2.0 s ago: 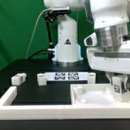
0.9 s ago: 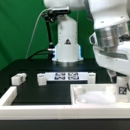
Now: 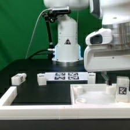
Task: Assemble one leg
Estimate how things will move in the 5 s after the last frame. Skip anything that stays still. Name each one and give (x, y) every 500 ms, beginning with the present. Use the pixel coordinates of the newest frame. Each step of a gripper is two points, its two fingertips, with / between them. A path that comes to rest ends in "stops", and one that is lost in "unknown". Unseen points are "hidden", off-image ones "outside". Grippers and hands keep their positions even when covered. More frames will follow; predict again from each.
gripper: (113, 85)/outside (119, 85)/outside (117, 85)/(129, 84) (116, 85)/(126, 86) (120, 85)/(127, 87) (123, 84)/(126, 88) (122, 81)/outside (118, 83)/outside (112, 83)/outside (110, 86)/outside (116, 86)/(127, 84)

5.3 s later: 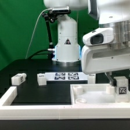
white table leg: (122, 89) (121, 90) (122, 90) (122, 90) (122, 90) (122, 90) (122, 90) (122, 90) (122, 90) (119, 90) (115, 90)
white square tabletop: (102, 96) (102, 96) (102, 96) (102, 96) (102, 96) (102, 96) (102, 96) (102, 96) (102, 96) (100, 95) (96, 95)
gripper: (116, 86)/(127, 84) (115, 85)/(126, 85) (117, 83)/(124, 86) (119, 83)/(123, 86) (119, 82)/(125, 87) (115, 81)/outside (112, 83)/outside (111, 85)/outside (116, 84)/(127, 83) (116, 83)/(127, 83) (109, 83)/(119, 85)

